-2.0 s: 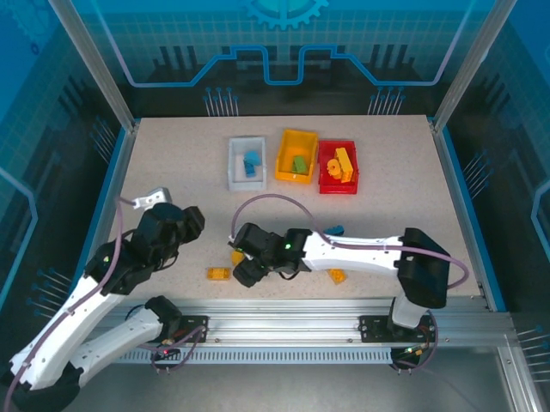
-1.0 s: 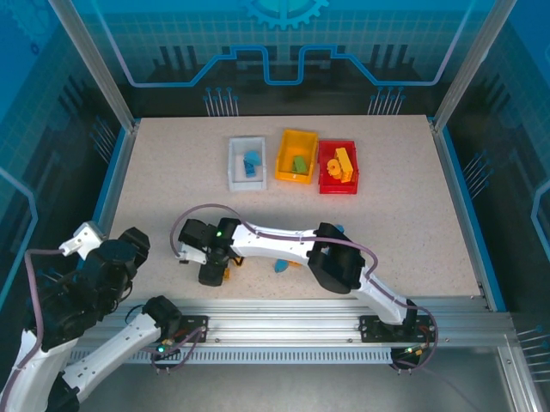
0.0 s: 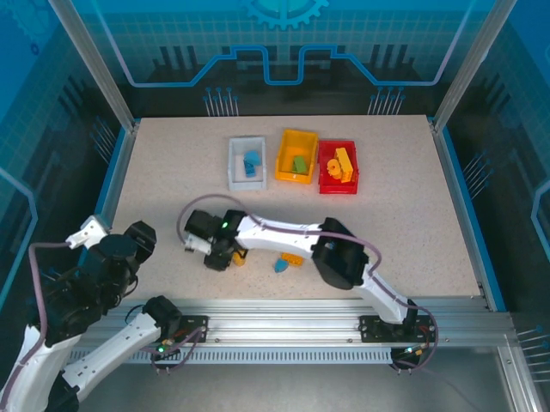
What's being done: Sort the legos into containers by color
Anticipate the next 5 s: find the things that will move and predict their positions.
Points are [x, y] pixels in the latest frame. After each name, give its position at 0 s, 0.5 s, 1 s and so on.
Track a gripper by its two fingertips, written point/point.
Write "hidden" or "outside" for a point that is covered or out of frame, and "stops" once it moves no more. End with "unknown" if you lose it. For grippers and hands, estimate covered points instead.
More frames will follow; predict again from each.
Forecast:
robot's left gripper: [133, 238]/[145, 225] [234, 199]/[249, 194] [293, 186]/[306, 182] [314, 184]/[329, 184] [301, 196]/[316, 197] [285, 241]/[301, 246] [270, 267]/[290, 276] [275, 266]/[286, 271] [267, 242]/[276, 245] [250, 167]/[259, 167] [241, 146]/[249, 145]
robot's right gripper: [216, 263]/[219, 254] [301, 152]/[309, 151] [328, 148]/[337, 148] [325, 150]/[338, 151] [336, 130]/[350, 131] [332, 210]/[352, 209] [315, 241]/[336, 240] [317, 241]/[337, 241] [316, 240]/[336, 238] [282, 187]/[299, 185] [274, 167]/[290, 167]

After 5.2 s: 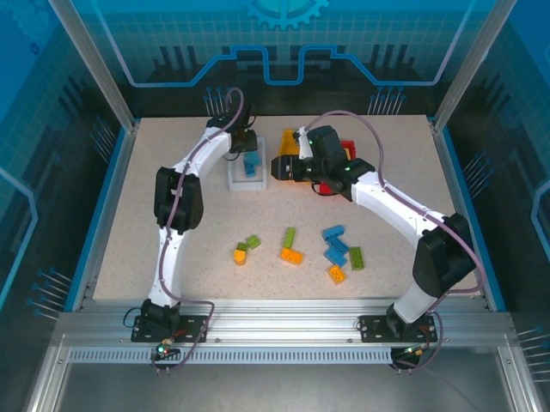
wide green brick: [356, 258] [356, 258] [356, 258] [356, 258] [356, 258] [362, 256] hidden hidden [296, 157] [291, 157] [290, 157]
robot's left gripper: [239, 147]/[250, 146] [240, 142]/[253, 141] [269, 176]/[283, 176] [286, 240]/[300, 241] [290, 239]/[304, 240] [290, 239]/[304, 240] [286, 227]/[301, 228] [261, 161]/[275, 157] [266, 158]/[280, 153] [265, 166]/[278, 162] [282, 191]/[297, 189]
robot's right gripper: [273, 167]/[290, 167] [280, 170]/[296, 169] [345, 222]/[364, 227] [351, 260]/[372, 265] [352, 259]/[367, 263] [352, 259]/[367, 262] [356, 241]/[362, 242] [300, 164]/[306, 165] [292, 152]/[297, 153] [286, 157]/[296, 158] [310, 166]/[322, 167]

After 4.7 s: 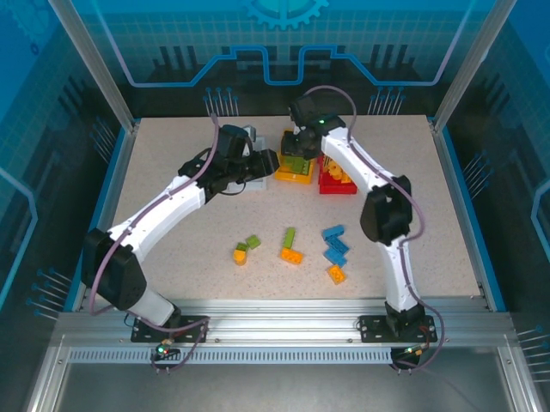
narrow blue brick: [333, 232] [333, 232] [332, 231] [331, 231] [331, 231] hidden [250, 167] [246, 162] stops
small blue brick: hidden [249, 169] [249, 169] [249, 169] [249, 169] [249, 169] [247, 169] [240, 172] stops
robot's left gripper: [262, 166]/[275, 162] [304, 211]/[319, 214] [331, 221]/[346, 232] [332, 225]/[342, 234] [332, 223]/[336, 227] [277, 161]/[283, 163] [244, 157]/[250, 158] [237, 160]/[248, 160] [231, 147]/[245, 146] [205, 193]/[222, 189] [191, 214]/[207, 209]
robot's right gripper: [286, 151]/[296, 152] [331, 197]/[346, 198] [364, 237]/[384, 242] [362, 239]/[381, 244] [357, 239]/[376, 244] [317, 220]/[334, 219] [272, 192]/[288, 189] [272, 196]/[289, 192] [278, 200]/[295, 196] [246, 260]/[264, 249] [231, 266]/[253, 259]

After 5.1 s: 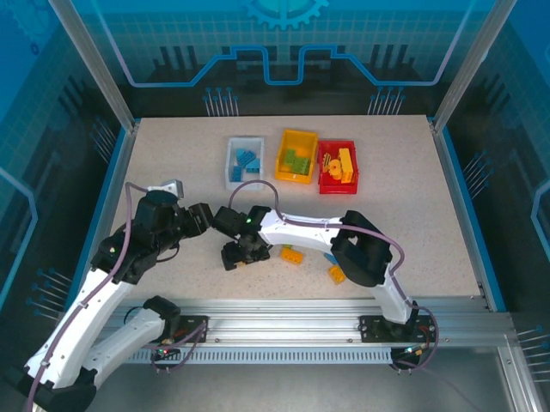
rounded yellow brick: [240, 257] [241, 257] [243, 257] hidden [335, 174] [332, 174] stops
robot's left gripper: [191, 215]/[207, 210] [192, 217]/[208, 212] [201, 215]/[217, 210] [274, 200]/[288, 199] [312, 195]/[327, 197] [310, 193]/[325, 195] [318, 214]/[336, 218] [328, 235]/[349, 246] [323, 246]/[345, 239] [325, 249]/[343, 240] [332, 243]/[345, 237]
robot's right gripper: [232, 265]/[254, 259] [233, 262]/[249, 259] [247, 255]/[258, 253] [320, 185]/[331, 187] [331, 167]/[340, 170] [326, 167]/[342, 170] [349, 161]/[369, 166] [377, 205]/[402, 211] [375, 207]/[400, 214] [375, 208]/[400, 214] [372, 213]/[397, 219]

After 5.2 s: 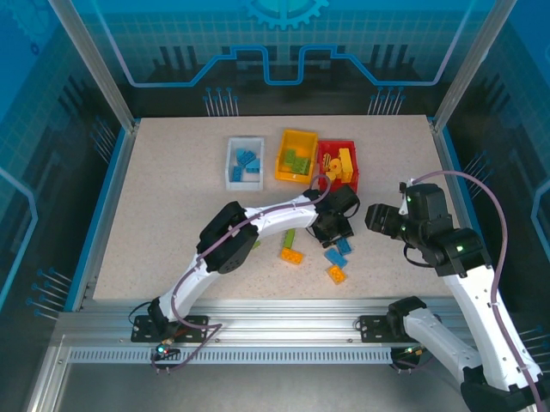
wide blue brick: [342, 244] [342, 243] [311, 200] [246, 153] [246, 158] [246, 158] [246, 157] [247, 157] [247, 157] [247, 157] hidden
long orange brick: [291, 256] [291, 256] [291, 256] [291, 256] [291, 256] [291, 256] [291, 256] [291, 256] hidden hidden [339, 164]
robot's left gripper: [333, 244]/[345, 238] [336, 241]/[344, 237] [305, 198]/[313, 194] [233, 153]/[241, 150] [235, 153]/[246, 151] [238, 148]/[251, 144] [248, 182]/[263, 179] [224, 235]/[238, 232] [225, 237]/[238, 234] [225, 237]/[239, 233] [264, 200]/[278, 197]
robot's right gripper: [372, 213]/[397, 219] [373, 213]/[397, 219] [343, 210]/[363, 207] [276, 202]/[294, 194] [267, 189]/[285, 182] [281, 196]/[299, 191] [291, 243]/[311, 234] [284, 261]/[302, 245] [284, 264]/[295, 253] [287, 260]/[294, 254] [326, 172]/[335, 172]

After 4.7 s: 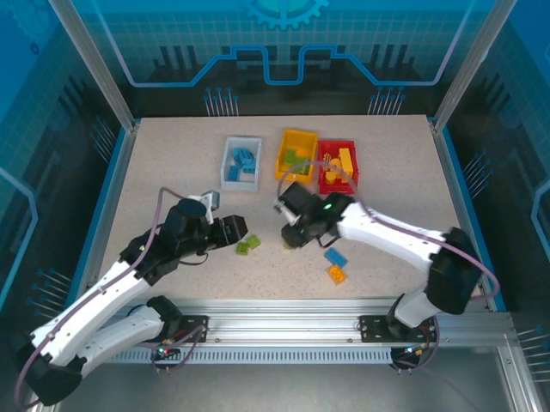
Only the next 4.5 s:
narrow lime green brick: [290, 238] [290, 238] [290, 238] [290, 238] [290, 238] [290, 237] [292, 226] [295, 179] [297, 159] [299, 158]
robot's left gripper: [232, 229]/[246, 225] [286, 185]/[300, 182] [307, 178]/[323, 178] [302, 190]/[319, 190] [285, 226]/[305, 228] [281, 236]/[295, 239] [289, 225]/[296, 226] [291, 156]/[297, 157] [293, 151]/[303, 152] [290, 140]/[303, 140]
robot's right gripper: [290, 237]/[298, 232] [331, 155]/[340, 156] [328, 149]/[341, 151] [331, 139]/[347, 141] [317, 222]/[338, 218] [319, 239]/[338, 236] [315, 233]/[334, 230] [316, 171]/[334, 173] [310, 158]/[326, 162] [319, 174]/[338, 177]

